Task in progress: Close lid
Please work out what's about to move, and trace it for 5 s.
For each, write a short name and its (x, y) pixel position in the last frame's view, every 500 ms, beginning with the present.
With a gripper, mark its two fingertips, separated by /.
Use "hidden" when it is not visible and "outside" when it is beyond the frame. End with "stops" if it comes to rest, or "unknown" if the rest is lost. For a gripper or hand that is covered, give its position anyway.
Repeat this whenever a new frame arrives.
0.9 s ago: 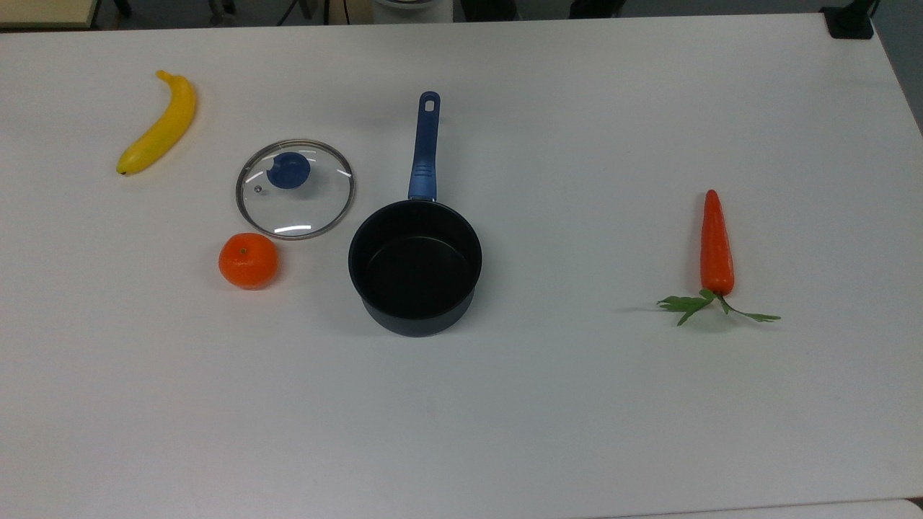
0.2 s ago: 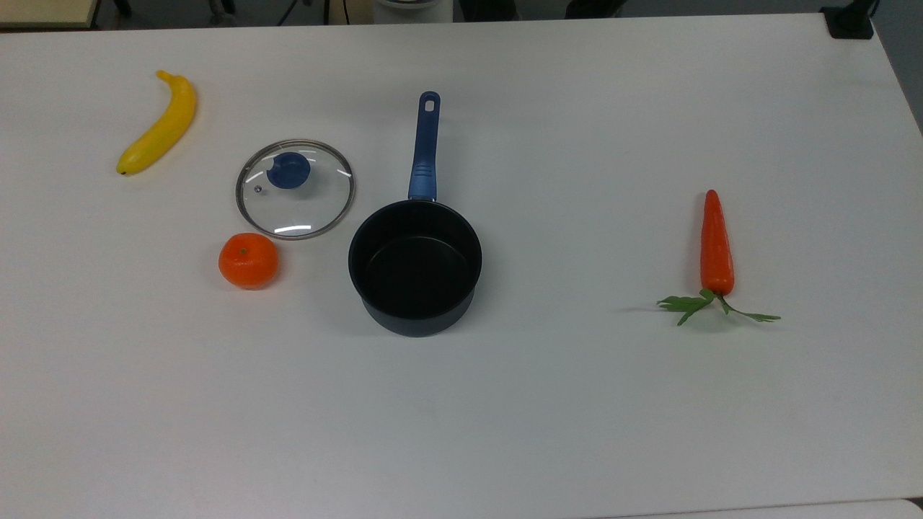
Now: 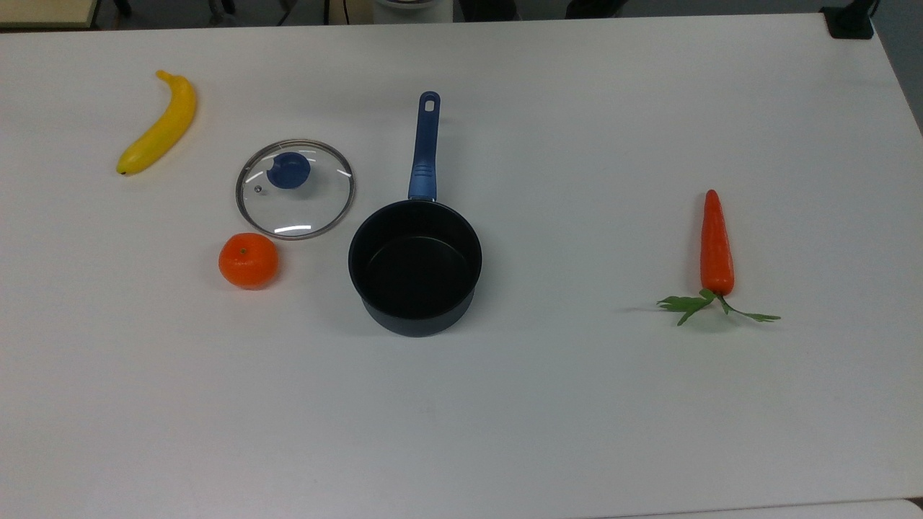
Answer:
glass lid with blue knob: (294, 189) (294, 189) (294, 189) (294, 189) (294, 189) (293, 190) (287, 174) (286, 162) (349, 207) (394, 242) (411, 254)
gripper: outside/(289, 9) (212, 72)/(276, 88) (242, 135)/(302, 148) (266, 165)/(323, 175) (269, 169)/(321, 177) (275, 172)/(312, 178) (271, 166)/(309, 172) (252, 129)/(294, 137) (331, 182)/(374, 192) (378, 213)/(421, 224) (392, 225)/(435, 235)

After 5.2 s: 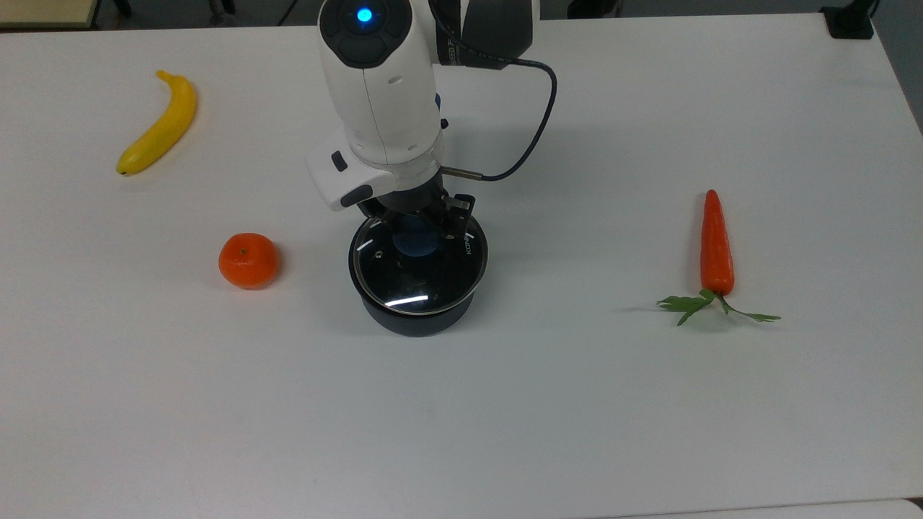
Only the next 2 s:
gripper: (402, 232)/(445, 243) (398, 234)/(448, 246) (375, 206)/(446, 221) (335, 42)/(412, 48) outside

